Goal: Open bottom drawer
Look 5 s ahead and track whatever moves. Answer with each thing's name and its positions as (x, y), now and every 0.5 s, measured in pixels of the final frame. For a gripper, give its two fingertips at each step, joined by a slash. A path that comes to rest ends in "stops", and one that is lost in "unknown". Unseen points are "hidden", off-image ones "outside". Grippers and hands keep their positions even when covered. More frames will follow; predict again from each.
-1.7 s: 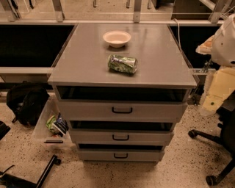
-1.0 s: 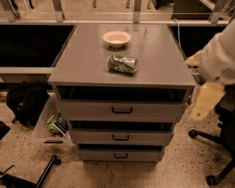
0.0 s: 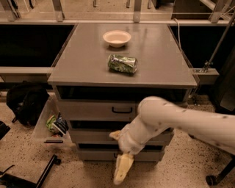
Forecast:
white gripper with yellow fingers: (110, 135)/(116, 183) (105, 140)/(110, 184) (99, 144)/(104, 185) (100, 148)/(103, 186) (114, 150)/(112, 187) (123, 152)/(119, 187) (125, 149)/(119, 186) (131, 145)/(122, 182) (134, 144)/(124, 181) (139, 146)/(130, 182) (143, 148)/(134, 183)

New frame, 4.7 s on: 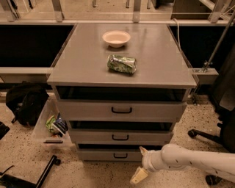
white gripper with yellow fingers: (140, 147)/(132, 182) (144, 149)/(136, 183) (147, 151)/(140, 183) (152, 151)/(143, 180) (158, 147)/(145, 172) (154, 146)/(142, 172) (149, 146)/(135, 171) (149, 146)/(134, 169) (148, 147)/(137, 164) (147, 147)/(139, 158) (146, 148)/(140, 158)

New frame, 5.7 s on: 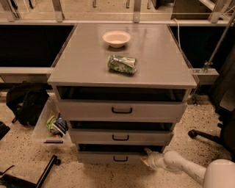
grey drawer with black handle: (120, 155) (120, 156) (120, 156) (120, 157) (120, 158) (121, 159) (121, 160) (121, 160) (120, 162) stops
white gripper with yellow fingers: (145, 149)/(141, 158) (144, 151)/(140, 159) (143, 153)/(140, 160) (143, 154)/(140, 162) (143, 156)/(140, 164) (143, 158)/(140, 166) (143, 160)/(141, 168) (143, 161)/(140, 169) (143, 165)/(140, 172) (143, 167)/(140, 175) (143, 168)/(140, 175)

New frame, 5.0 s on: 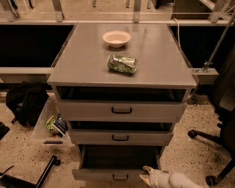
grey drawer with black handle: (120, 164) (121, 165) (121, 165) (121, 167) (120, 168) (121, 168) (121, 169) (121, 170) stops
white gripper with yellow fingers: (143, 168)/(140, 175) (143, 169)/(140, 177) (143, 170)/(140, 178) (143, 174)/(141, 182) (143, 177)/(141, 184) (143, 177)/(141, 185) (143, 180)/(141, 187) (144, 182)/(141, 187) (144, 185)/(142, 187) stops

